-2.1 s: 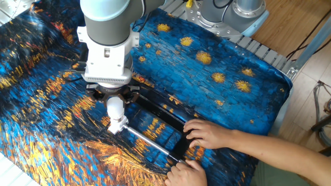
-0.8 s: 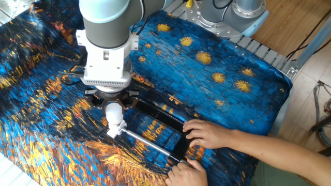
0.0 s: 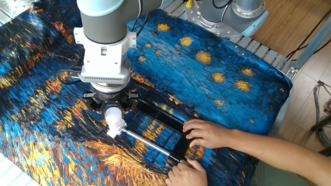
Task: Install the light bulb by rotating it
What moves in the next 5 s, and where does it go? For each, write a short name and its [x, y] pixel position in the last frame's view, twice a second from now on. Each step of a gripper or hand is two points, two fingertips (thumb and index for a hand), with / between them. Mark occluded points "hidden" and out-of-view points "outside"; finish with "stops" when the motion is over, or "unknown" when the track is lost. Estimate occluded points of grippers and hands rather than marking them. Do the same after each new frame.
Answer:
white light bulb: [113, 117] [113, 117] [116, 116] stops
gripper: [114, 116]/[114, 116] [113, 115]/[113, 115] [116, 115]/[116, 115] [120, 111]/[120, 111] [121, 113]/[120, 113] [121, 113]/[120, 113] [120, 111]/[120, 111] [120, 112]/[120, 113] stops

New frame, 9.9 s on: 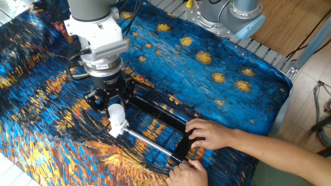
white light bulb: [116, 114] [116, 115] [115, 115] [114, 115] [113, 116] [112, 116] [113, 114] [115, 111] [117, 109] [123, 102] [126, 96]
lamp stand with black base and white socket: [152, 131] [152, 131] [152, 131] [152, 131] [152, 131] [152, 131] [152, 131] [152, 131] [153, 129] [158, 123] [161, 117]
hand on the left: [189, 160]/[180, 164] [189, 160]/[180, 164] [189, 160]/[180, 164] [189, 160]/[180, 164] [189, 160]/[180, 164] [189, 160]/[180, 164] [189, 160]/[180, 164] [189, 160]/[180, 164] [189, 160]/[180, 163] [192, 154]/[183, 157] [194, 147]/[185, 150]
hand on the right: [191, 146]/[189, 138] [191, 146]/[189, 138] [191, 146]/[189, 138] [191, 146]/[189, 138] [191, 146]/[189, 138] [191, 146]/[189, 138] [191, 146]/[189, 138] [191, 146]/[189, 138] [192, 145]/[190, 137] [195, 141]/[194, 133] [197, 134]/[197, 127]
gripper: [116, 112]/[116, 112] [116, 113]/[115, 113] [115, 114]/[114, 114] [112, 114]/[111, 114] [111, 115]/[110, 115] [112, 115]/[110, 115] [120, 114]/[106, 111] [127, 109]/[105, 106] [130, 107]/[108, 105] [131, 103]/[105, 108] [129, 98]/[105, 107]

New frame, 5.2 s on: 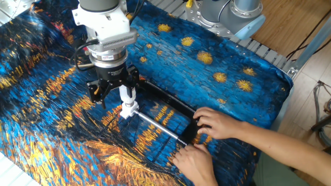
hand on the right: [198, 132]/[198, 124] [199, 130]/[199, 122] [200, 128]/[200, 120] [200, 128]/[200, 120] [200, 127]/[199, 119] [193, 123]/[192, 114] [162, 112]/[164, 99] [131, 100]/[136, 84] [133, 101]/[136, 83] [136, 101]/[138, 81] [193, 122]/[185, 108]
gripper: [130, 96]/[106, 106] [132, 93]/[107, 103] [135, 89]/[110, 100] [136, 89]/[114, 99] [133, 92]/[110, 103] [133, 95]/[110, 106] [134, 97]/[112, 108] [134, 96]/[113, 108] [135, 94]/[114, 107] [137, 86]/[116, 98] [139, 77]/[120, 89]

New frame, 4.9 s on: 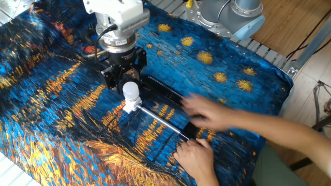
hand on the right: [190, 120]/[183, 106] [203, 128]/[195, 115] [202, 126]/[196, 114] stops
gripper: [139, 78]/[120, 90] [143, 74]/[124, 86] [142, 74]/[124, 86] [141, 76]/[122, 86] [142, 76]/[124, 86] [143, 77]/[125, 86] [143, 78]/[126, 86] [143, 80]/[126, 87] [142, 82]/[127, 88] [141, 83]/[128, 89] [139, 87]/[136, 88]

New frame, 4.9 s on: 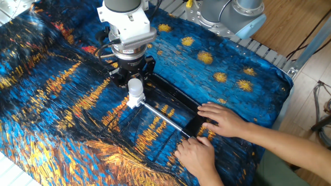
gripper: [139, 87]/[135, 88] [137, 88]/[136, 88] [134, 88]/[134, 88] [134, 88]/[134, 88] [137, 89]/[133, 88] [144, 83]/[128, 81] [147, 81]/[125, 79] [148, 77]/[126, 79] [149, 79]/[128, 85] [146, 79]/[126, 87] [144, 79]/[128, 86]

